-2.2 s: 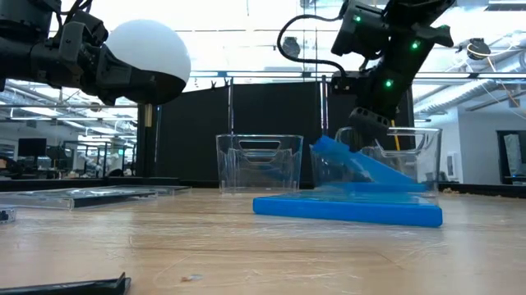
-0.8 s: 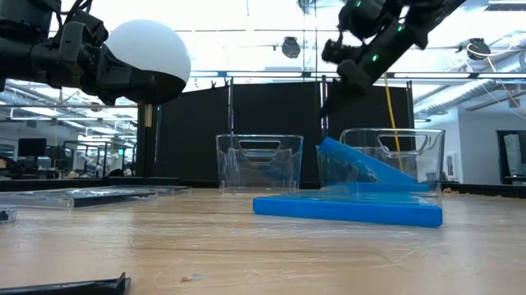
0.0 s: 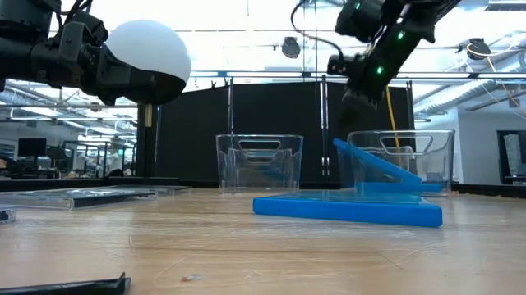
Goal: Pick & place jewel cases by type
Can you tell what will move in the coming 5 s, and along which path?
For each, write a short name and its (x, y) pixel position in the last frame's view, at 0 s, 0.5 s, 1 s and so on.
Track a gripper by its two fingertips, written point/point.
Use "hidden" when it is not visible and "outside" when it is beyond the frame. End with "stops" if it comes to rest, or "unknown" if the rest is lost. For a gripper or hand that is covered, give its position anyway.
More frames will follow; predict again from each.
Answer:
blue plastic disc case: (377, 161) (377, 161) (371, 161) (363, 162) (357, 160) (355, 151) (354, 149) (352, 118) (355, 125) (359, 143) (364, 160)
blue plastic disc case: (398, 188) (398, 188) (387, 187) (373, 186) (361, 183) (350, 174) (365, 186) (359, 187) (364, 187) (372, 188) (379, 188)
clear plastic bin: (397, 163) (397, 163) (388, 163) (377, 163) (368, 162) (362, 158) (364, 164) (360, 165) (364, 165) (370, 165) (376, 166)
right gripper: (338, 129)/(342, 131) (347, 132)/(351, 134) (347, 138)/(352, 139) (345, 144)/(350, 145) (345, 148)/(350, 150) (348, 149)/(353, 152) (350, 135)/(353, 138) (351, 100)/(353, 103) (348, 104)/(352, 106) (345, 118)/(350, 120) (342, 133)/(348, 133)

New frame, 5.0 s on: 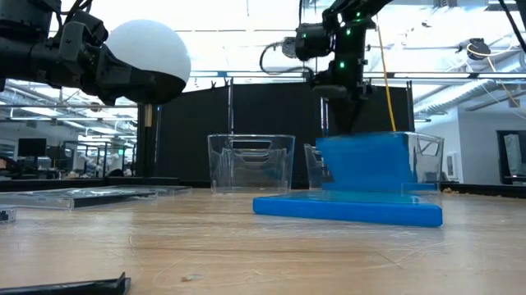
blue plastic disc case: (364, 160) (372, 172) (379, 181) stops
left gripper: (178, 85)/(176, 88) (178, 85)/(176, 88) (178, 85)/(176, 88) (178, 85)/(176, 88) (178, 84)/(176, 87) (178, 84)/(176, 87) (178, 86)/(176, 89) (179, 52)/(177, 55) (185, 93)/(187, 94) (177, 168)/(183, 166) (141, 206)/(150, 203)
right gripper: (342, 133)/(348, 133) (340, 103)/(345, 104) (353, 82)/(360, 88) (415, 96)/(427, 118) (412, 102)/(423, 126) (399, 107)/(411, 130) (411, 131)/(416, 156) (401, 141)/(405, 152) (399, 127)/(408, 140) (406, 112)/(420, 141) (416, 116)/(425, 161)

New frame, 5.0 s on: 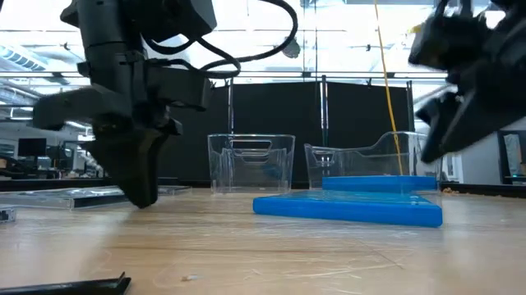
blue plastic disc case: (348, 208) (348, 208) (357, 208) (367, 208) (373, 208) (373, 208) (355, 206) (355, 207) (353, 199) (349, 186) (377, 200)
left gripper: (141, 206)/(150, 203) (193, 203)/(199, 199) (225, 205)/(227, 203) (257, 206)/(255, 206) (271, 207)/(266, 208) (258, 207)/(252, 208) (263, 205)/(256, 205) (257, 207)/(252, 207) (254, 208)/(249, 208) (251, 209)/(246, 209) (260, 209)/(254, 210)
right gripper: (416, 116)/(425, 161) (427, 199)/(445, 208) (420, 198)/(435, 205) (412, 197)/(425, 202) (409, 196)/(428, 201) (414, 197)/(449, 204) (396, 196)/(432, 204) (392, 195)/(431, 204) (391, 181)/(429, 195) (390, 154)/(428, 176) (416, 135)/(442, 152)

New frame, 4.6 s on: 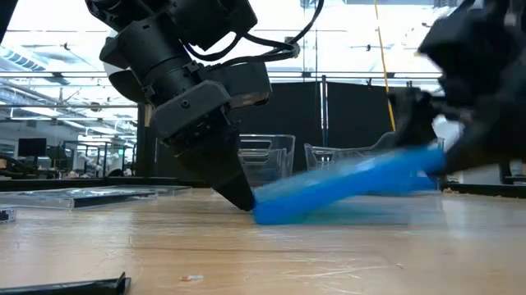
blue plastic disc case: (348, 184) (384, 205) (420, 226) (424, 234) (406, 232) (422, 208) (446, 178) (438, 136) (409, 49) hidden hidden
left gripper: (251, 209)/(246, 209) (263, 209)/(256, 211) (275, 208)/(266, 212) (290, 206)/(279, 212) (307, 202)/(294, 210) (317, 202)/(303, 212) (324, 204)/(311, 214) (303, 167)/(293, 175) (258, 125)/(252, 128) (286, 95)/(280, 102) (330, 70)/(322, 79)
right gripper: (390, 149)/(427, 172) (422, 131)/(446, 147) (455, 114)/(465, 122) (484, 133)/(490, 146) (509, 178)/(520, 203) (478, 156)/(504, 183) (434, 117)/(476, 144) (430, 108)/(451, 118) outside outside outside

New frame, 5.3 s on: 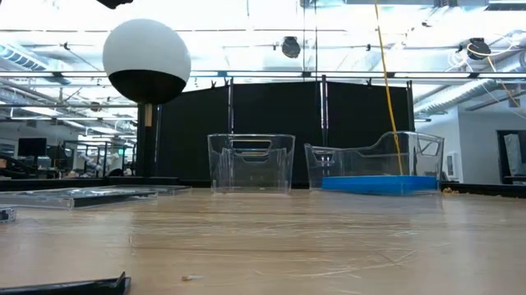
blue plastic disc case: hidden hidden hidden hidden (327, 0) (301, 1) (305, 7) (301, 9) (301, 6) (305, 2) (306, 6)

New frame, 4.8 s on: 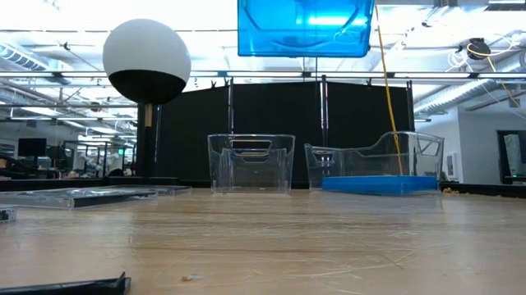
blue plastic disc case: (305, 6) (307, 6) (309, 3) (310, 1) (313, 1) (315, 0) (314, 0) (316, 0) (317, 0) (312, 0) (318, 6)
right gripper: outside outside outside (349, 0)/(346, 14) (349, 0)/(346, 24) (350, 0)/(347, 29) (352, 0)/(351, 17) (353, 0)/(354, 3) (353, 0)/(355, 0) outside outside

